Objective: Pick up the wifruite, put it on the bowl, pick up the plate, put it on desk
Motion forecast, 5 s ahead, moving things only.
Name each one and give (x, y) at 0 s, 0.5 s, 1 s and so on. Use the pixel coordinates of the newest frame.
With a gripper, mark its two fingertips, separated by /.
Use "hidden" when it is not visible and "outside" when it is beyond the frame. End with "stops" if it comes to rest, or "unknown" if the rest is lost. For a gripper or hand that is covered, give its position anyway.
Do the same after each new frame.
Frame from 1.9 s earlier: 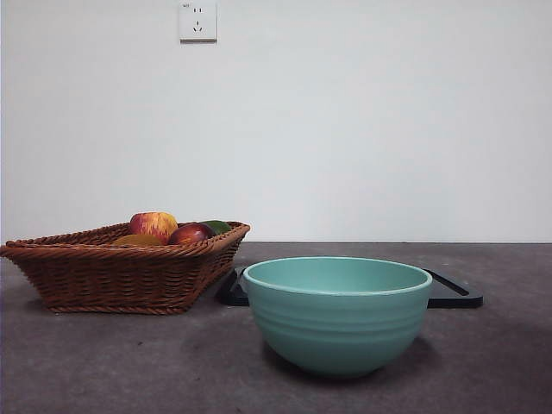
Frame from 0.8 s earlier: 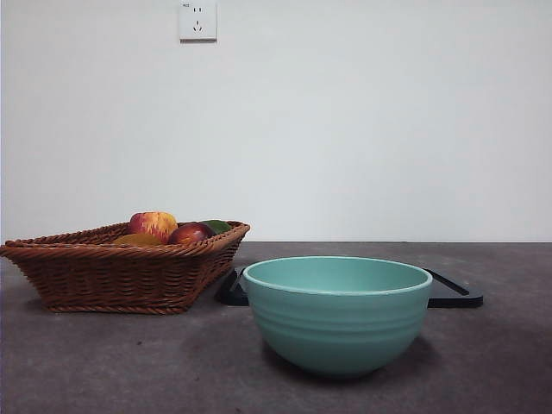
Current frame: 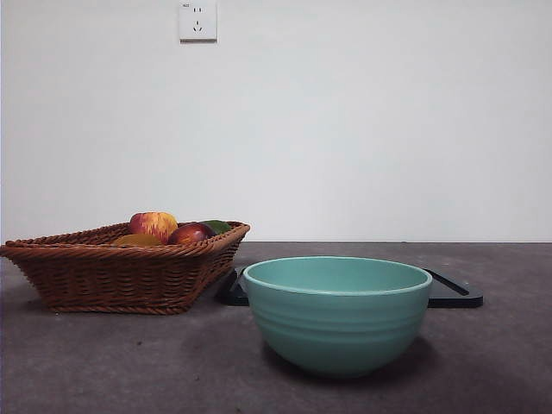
brown kiwi fruit: (136, 255) (136, 255) (136, 255) (136, 255) (136, 255) (136, 255) (136, 255) (132, 255) (131, 240) (168, 171) (281, 146)
left gripper: outside outside (0, 79)/(11, 23) outside outside (64, 106)/(129, 70) (93, 210)/(160, 200) (101, 249)/(165, 245) (108, 232)/(161, 235) (145, 158)/(195, 158) (255, 132)/(313, 127)
right gripper: outside outside (487, 0)/(510, 34) (492, 0)/(520, 56) (493, 0)/(522, 62) stops

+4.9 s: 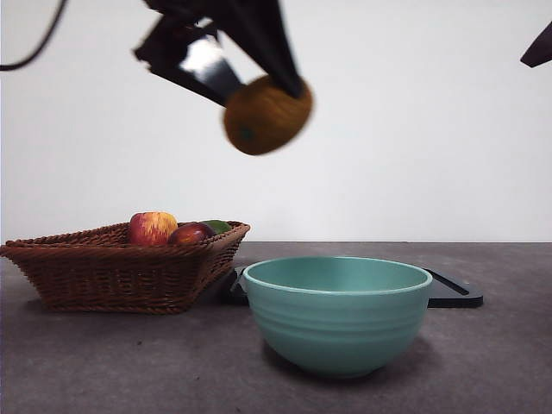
brown kiwi fruit: (267, 115) (334, 264) (345, 305) (348, 310) stops
left gripper: (241, 102)/(298, 93) (312, 248)/(371, 257) (321, 292)/(382, 299) (315, 208)/(381, 196) (197, 77)/(257, 46) (95, 59)/(140, 1) (71, 67)/(115, 0) stops
right gripper: (493, 0)/(524, 64) (492, 0)/(526, 65) (492, 0)/(526, 65) (492, 0)/(526, 65) (492, 0)/(526, 65) (492, 0)/(526, 65) (492, 0)/(526, 65) (481, 80)/(525, 135) (409, 204)/(454, 228) (386, 277)/(422, 279) (385, 276)/(402, 275)

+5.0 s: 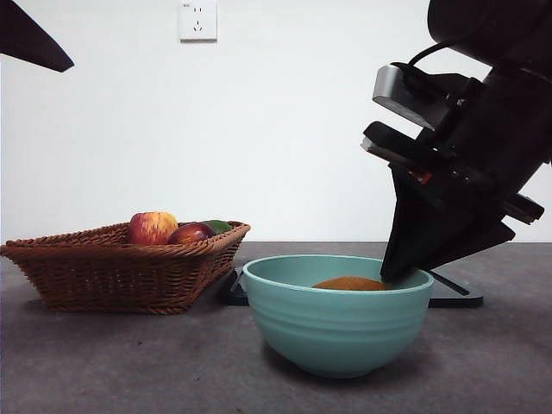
brown kiwi fruit: (348, 310) hidden (345, 251) hidden hidden hidden hidden hidden hidden hidden hidden
teal bowl: (337, 315) (315, 230) (330, 245) (336, 259) stops
left gripper: (70, 68)/(114, 0) (70, 68)/(114, 0) (70, 68)/(114, 0) (70, 68)/(114, 0) (71, 67)/(114, 0) (72, 67)/(115, 0) (72, 67)/(115, 0) (72, 67)/(115, 0) (98, 69)/(138, 0) (196, 86)/(236, 34) (284, 159)/(326, 134)
right gripper: (386, 279)/(404, 278) (360, 206)/(374, 205) (369, 225)/(378, 225) (367, 238)/(384, 242) (373, 140)/(397, 149) (404, 46)/(430, 63) (439, 100)/(464, 124) (440, 101)/(463, 126) (439, 100)/(462, 125) (456, 53)/(479, 85) outside

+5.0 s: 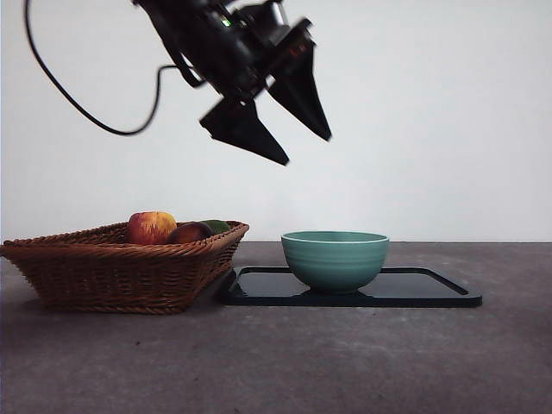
brown kiwi fruit: hidden hidden hidden hidden hidden (348, 246) (291, 64) (183, 114) (125, 192) (136, 260) (141, 259)
left gripper: (286, 163)/(329, 139) (318, 216)/(361, 208) (327, 244)/(364, 240) (334, 259)/(363, 257) (340, 262)/(361, 260) (338, 242)/(360, 240) (269, 55)/(305, 43) (158, 102)/(199, 94) (101, 179)/(143, 176) (109, 251)/(156, 250) (102, 196)/(157, 187)

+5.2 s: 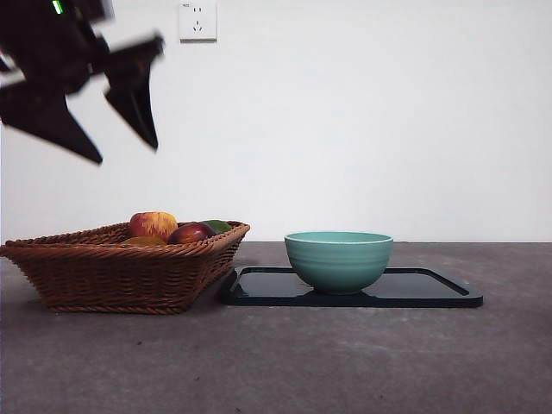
teal bowl: (339, 261) (339, 261) (339, 261) (339, 261) (339, 261) (339, 261) (342, 259) (360, 131) (392, 77) (349, 224) (333, 316)
left gripper: (100, 162)/(156, 148) (80, 40)/(135, 0) (59, 32)/(110, 0) (59, 32)/(110, 0) (59, 32)/(110, 0) (59, 32)/(110, 0) (59, 32)/(110, 0) (59, 32)/(110, 0) (59, 32)/(110, 0) (58, 32)/(110, 0) (53, 35)/(105, 0)
right gripper: outside outside outside outside (410, 55)/(454, 75) (378, 189)/(417, 204) (375, 244)/(396, 251) (402, 119)/(412, 128) (442, 55)/(464, 73) (392, 199)/(414, 205) (373, 290)/(399, 287)

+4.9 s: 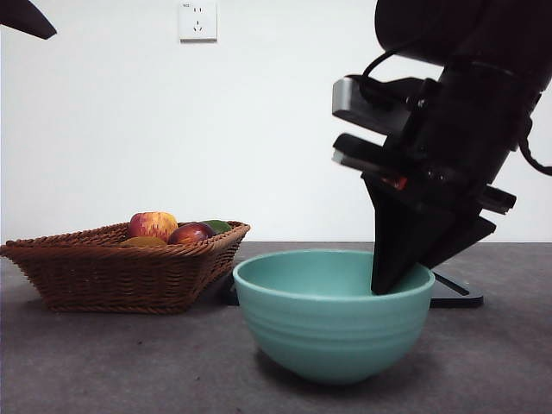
left gripper: (53, 35)/(105, 0) (53, 35)/(105, 0) (53, 35)/(105, 0) (53, 35)/(105, 0) (55, 30)/(107, 0) (63, 8)/(114, 0) outside outside outside outside outside
right gripper: (376, 292)/(397, 288) (362, 284)/(405, 281) (378, 148)/(427, 164) (427, 15)/(475, 27) (442, 0)/(489, 7) outside outside outside outside outside outside

